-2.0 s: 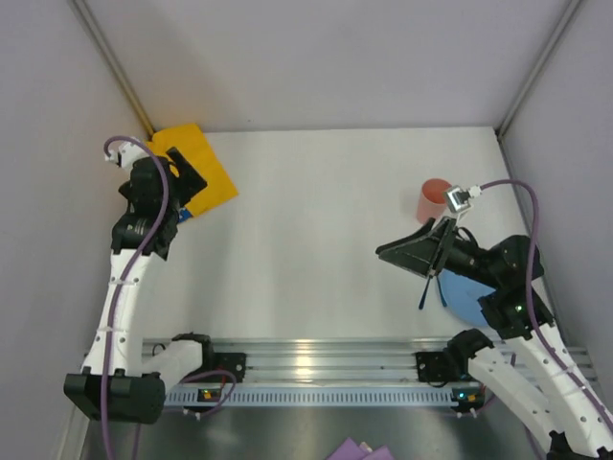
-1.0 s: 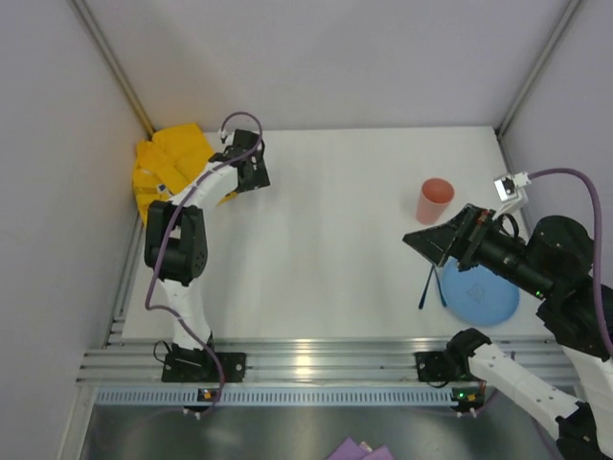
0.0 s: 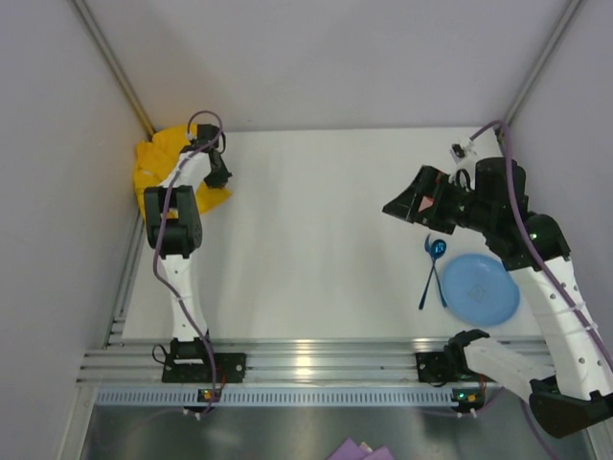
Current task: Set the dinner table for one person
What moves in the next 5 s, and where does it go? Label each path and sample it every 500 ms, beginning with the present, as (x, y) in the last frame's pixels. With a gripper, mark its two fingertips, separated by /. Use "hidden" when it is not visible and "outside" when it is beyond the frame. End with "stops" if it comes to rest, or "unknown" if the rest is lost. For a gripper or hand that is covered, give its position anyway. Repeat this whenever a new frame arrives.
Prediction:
yellow placemat: (176, 175) (266, 216) (310, 236) (310, 237) (313, 231) (314, 228) (315, 227) (318, 226) (318, 225) (317, 226) (322, 228)
robot's left gripper: (223, 188)/(223, 188) (304, 228)/(330, 227) (294, 241)/(319, 234) (295, 276)/(317, 270) (313, 265)/(328, 260) (318, 249)/(338, 243) (321, 254)/(339, 251) (333, 251)/(335, 251) (329, 248)/(329, 248) (318, 239)/(318, 239) (276, 242)/(276, 242)
robot's right gripper: (385, 207)/(412, 216) (395, 225)/(421, 228) (385, 236)/(412, 241) (373, 249)/(399, 258) (368, 252)/(395, 260) (362, 242)/(388, 250) (364, 244)/(390, 252) (363, 248)/(388, 256) (362, 248)/(387, 255) (359, 243)/(385, 252) (363, 235)/(389, 243)

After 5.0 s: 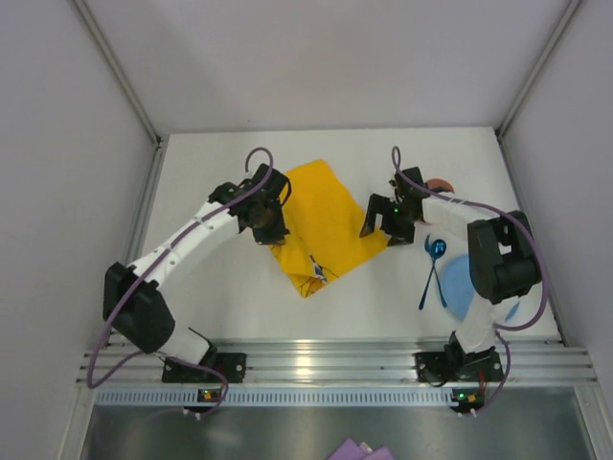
yellow placemat: (324, 227) (296, 234) (286, 251) (283, 256) (289, 254) (298, 249) (303, 248) (314, 250) (329, 256) stops
robot's left gripper: (281, 242)/(281, 242) (218, 262)/(218, 262) (212, 312)/(237, 294) (224, 273)/(253, 255) (235, 263)/(260, 252) (247, 243)/(271, 234) (252, 243)/(276, 234) (258, 240)/(282, 230) (257, 226)/(282, 216) stops
robot's right gripper: (362, 236)/(388, 243) (381, 246)/(381, 246) (334, 208)/(335, 208) (318, 217)/(318, 217) (335, 239)/(335, 239) (359, 261)/(359, 261) (371, 263)/(371, 263) (387, 265)/(387, 265) (396, 253)/(418, 255) (428, 191)/(455, 195) (420, 192)/(432, 193)

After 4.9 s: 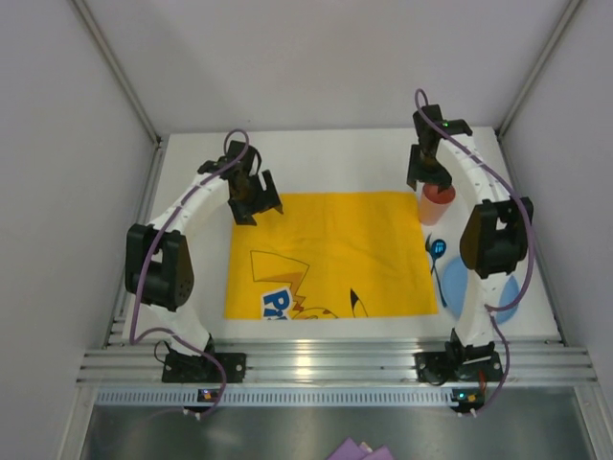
pink cup: (436, 202) (431, 197) (407, 195) (394, 206) stops
blue plate: (480, 289) (480, 289) (480, 289) (480, 289) (480, 289) (480, 289) (483, 287) (500, 230) (356, 195) (331, 232) (326, 239)
robot's left gripper: (256, 223)/(281, 212) (255, 228)/(280, 218) (250, 247)/(274, 238) (246, 244)/(270, 234) (245, 243)/(269, 234) (251, 235)/(274, 226) (252, 236)/(275, 227) (251, 235)/(274, 226) (224, 223)/(251, 211) (196, 250)/(224, 234) (196, 249)/(224, 234)
robot's right gripper: (417, 190)/(437, 191) (429, 194)/(431, 194) (392, 196)/(393, 196) (374, 204)/(380, 205) (400, 189)/(434, 197) (440, 252)/(469, 269) (452, 268)/(453, 268) (470, 214)/(471, 214) (318, 183)/(318, 183) (297, 246)/(297, 245) (287, 263)/(316, 252)

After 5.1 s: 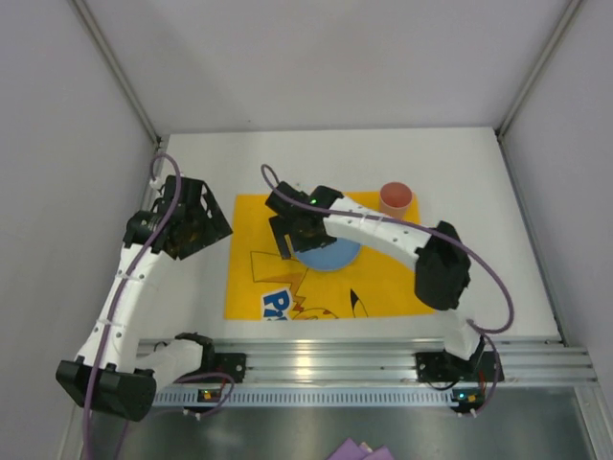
blue metal fork: hidden (435, 269) (434, 269) (433, 270) (439, 271) (442, 270) (444, 268) (442, 262) (442, 246) (442, 225) (428, 224)
robot's left gripper: (198, 247)/(226, 232) (231, 233)/(256, 220) (247, 232)/(270, 221) (247, 231)/(270, 219) (247, 226)/(270, 215) (241, 233)/(264, 222) (235, 243)/(259, 231) (263, 230)/(289, 222) (348, 236)/(378, 239) (413, 268)/(444, 285) (421, 277)/(421, 277)
robot's right gripper: (290, 255)/(320, 244) (430, 238)/(456, 251) (431, 267)/(445, 273) (432, 269)/(433, 269) (435, 255)/(459, 264) (439, 262)/(451, 267) (449, 262)/(449, 262) (449, 246)/(449, 246) (451, 227)/(451, 227) (443, 233)/(443, 233) (434, 238)/(451, 246)

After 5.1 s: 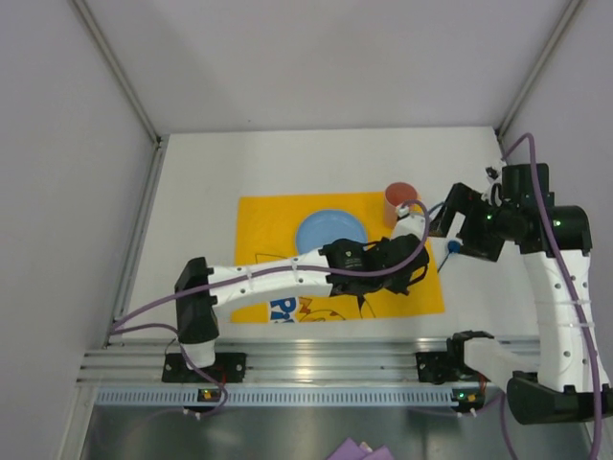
blue metal fork: (425, 224) (286, 234) (271, 248) (275, 256) (264, 258) stops
blue metal spoon: (440, 268) (440, 268) (440, 268) (440, 268) (440, 268) (440, 268) (440, 267) (440, 266) (446, 254) (428, 255) (398, 268)
robot's left gripper: (405, 277)/(405, 277) (280, 270)/(281, 269) (275, 277)/(276, 277) (274, 278)/(275, 278) (267, 280)/(267, 280) (255, 286)/(270, 279) (258, 252)/(272, 246) (260, 248)/(274, 243) (264, 238)/(277, 234) (259, 234)/(272, 229) (246, 242)/(260, 237)
robot's right gripper: (426, 232)/(459, 249) (423, 222)/(454, 238) (420, 226)/(451, 243) (420, 231)/(452, 248) (419, 234)/(451, 252) (422, 257)/(454, 275) (438, 250)/(466, 267) (448, 255)/(448, 255) (468, 233)/(469, 233) (424, 241)/(425, 241) (391, 248)/(391, 248)

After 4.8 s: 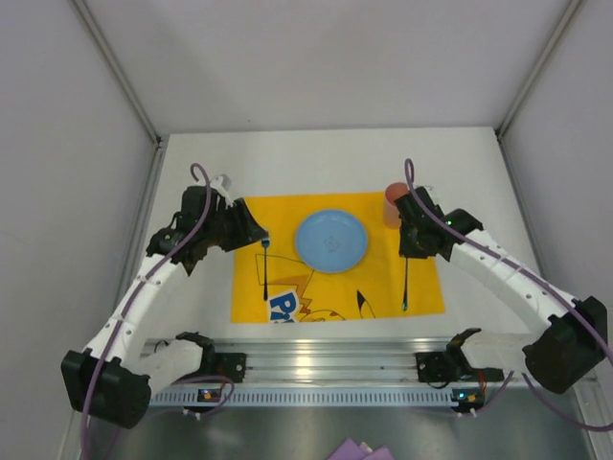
blue plate: (330, 241) (330, 241) (330, 241) (330, 241) (331, 241) (332, 242) (331, 244) (323, 247) stops
blue metal spoon: (406, 272) (388, 263) (379, 264) stops
robot's left gripper: (252, 239)/(266, 234) (242, 244)/(256, 239) (243, 245)/(257, 240) (250, 243)/(265, 238) (283, 249)/(296, 245) (295, 252)/(306, 249) (300, 248)/(300, 248) (288, 250)/(290, 250) (272, 248)/(287, 247) (235, 226)/(251, 225) (199, 247)/(233, 247)
robot's right gripper: (407, 252)/(407, 252) (384, 245)/(384, 245) (375, 238)/(388, 238) (384, 237)/(395, 237) (397, 250)/(410, 250) (409, 262)/(423, 263) (407, 258)/(421, 258) (410, 261)/(423, 261) (406, 256)/(435, 257) (420, 238)/(455, 241) (407, 265)/(437, 270)

